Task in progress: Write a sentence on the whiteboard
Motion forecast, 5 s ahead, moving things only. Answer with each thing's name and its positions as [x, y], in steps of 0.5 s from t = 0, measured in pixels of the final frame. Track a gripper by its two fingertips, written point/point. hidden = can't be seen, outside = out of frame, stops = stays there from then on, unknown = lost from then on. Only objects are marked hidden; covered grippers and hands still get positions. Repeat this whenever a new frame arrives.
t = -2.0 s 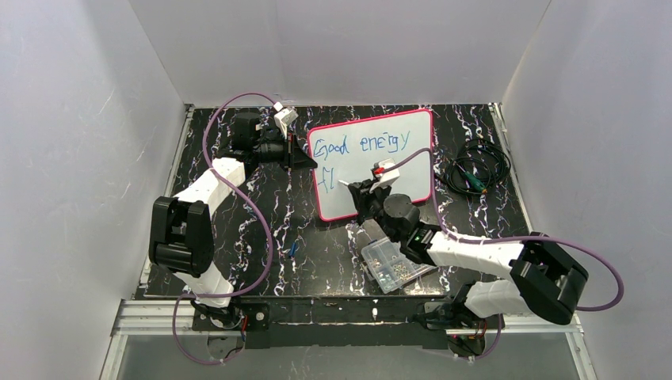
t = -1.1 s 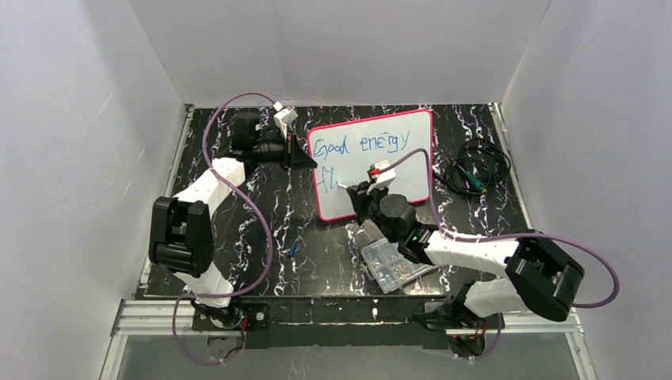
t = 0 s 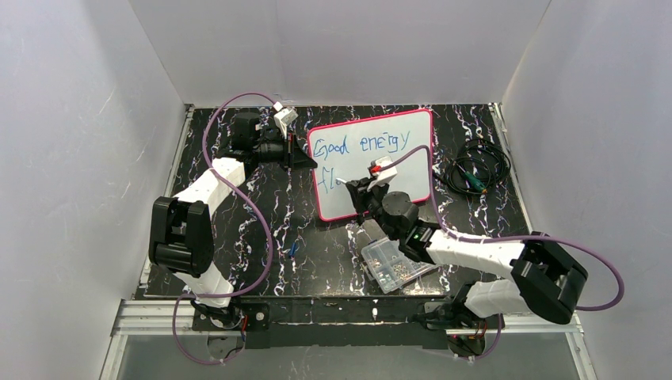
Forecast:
white marker pen: [350, 185] [352, 185] [355, 188] [356, 186] [357, 185] [359, 189] [359, 182] [363, 178] [366, 182] stops
robot's right gripper: [348, 182]/[351, 181] [352, 181]/[355, 180] [354, 185]/[357, 184] [356, 185]/[359, 184] [356, 180]/[359, 179] [358, 188]/[361, 187] [357, 178]/[361, 177] [364, 174]/[367, 173] [364, 178]/[367, 177] stops

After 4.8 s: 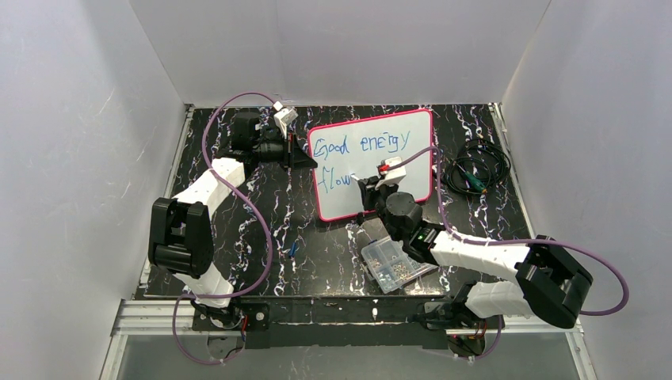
white marker pen: [362, 184] [367, 188] [370, 189] [372, 190] [374, 191] [373, 190] [379, 190] [390, 195] [399, 195] [404, 196] [399, 202]
robot's left gripper: [318, 164]/[318, 164] [318, 164]/[318, 164] [317, 164]/[318, 164] [318, 164]/[318, 164] [318, 164]/[318, 164] [317, 164]/[318, 164] [317, 166]/[317, 166] [314, 171]/[316, 172] [301, 179]/[312, 184] [280, 210]/[295, 210] [282, 249]/[297, 248]
robot's right gripper: [361, 180]/[364, 179] [366, 185]/[369, 184] [360, 187]/[363, 186] [372, 185]/[375, 185] [371, 187]/[374, 187] [371, 186]/[374, 186] [374, 187]/[378, 187] [386, 193]/[390, 192] [398, 193]/[401, 192] [402, 193]/[406, 192] [396, 200]/[400, 198]

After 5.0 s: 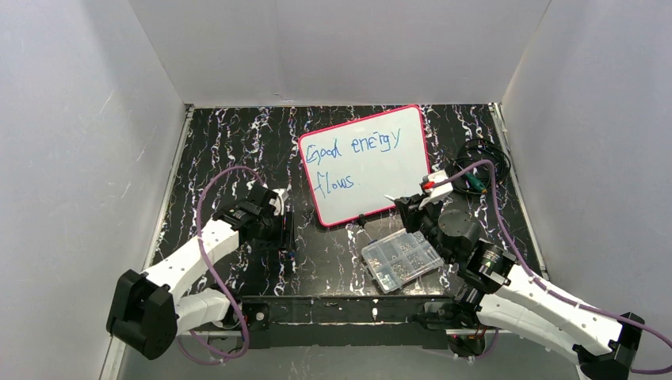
white marker pen: [399, 203] [402, 205] [402, 204] [394, 205] [369, 191] [359, 211] [350, 223] [343, 232] [341, 234] [339, 237] [336, 239]
blue marker cap: [293, 250] hidden hidden [296, 247] [315, 238] [323, 246] stops
robot's left gripper: [282, 251]/[296, 250] [287, 258]/[296, 257] [290, 256]/[295, 256] [293, 252]/[293, 252] [316, 239]/[317, 239] [321, 253]/[321, 254] stops
robot's right gripper: [396, 200]/[400, 198] [399, 201]/[403, 200] [400, 201]/[403, 200] [390, 205]/[393, 204] [370, 185]/[372, 185] [363, 205]/[364, 204] [353, 219]/[354, 219] [348, 225]/[349, 224] [346, 227]/[347, 226] [341, 233]/[342, 232] [337, 234]/[338, 233]

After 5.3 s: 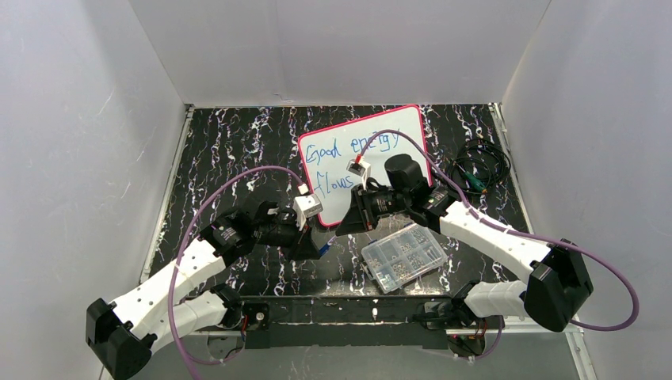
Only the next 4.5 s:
white marker pen: [335, 238] [334, 238] [330, 243] [329, 247] [330, 246] [308, 223] [283, 206] [282, 211] stops
blue marker cap: [324, 249] [322, 250] [319, 255] [318, 261] [318, 260] [299, 241] [278, 226] [276, 230] stops
robot's left gripper: [321, 254]/[321, 255] [320, 254]/[320, 254] [319, 255]/[319, 255] [328, 241]/[333, 253] [334, 252]/[335, 254] [316, 235]/[317, 235] [278, 216]/[280, 215] [264, 216]/[284, 209] [230, 174]/[260, 167] [216, 168]/[247, 161]
robot's right gripper: [335, 233]/[336, 232] [333, 234]/[334, 233] [330, 235]/[331, 234] [330, 246]/[331, 244] [332, 242]/[333, 241] [358, 203]/[377, 195] [419, 182]/[447, 186] [437, 173]/[468, 179] [444, 173]/[477, 179] [446, 173]/[479, 179]

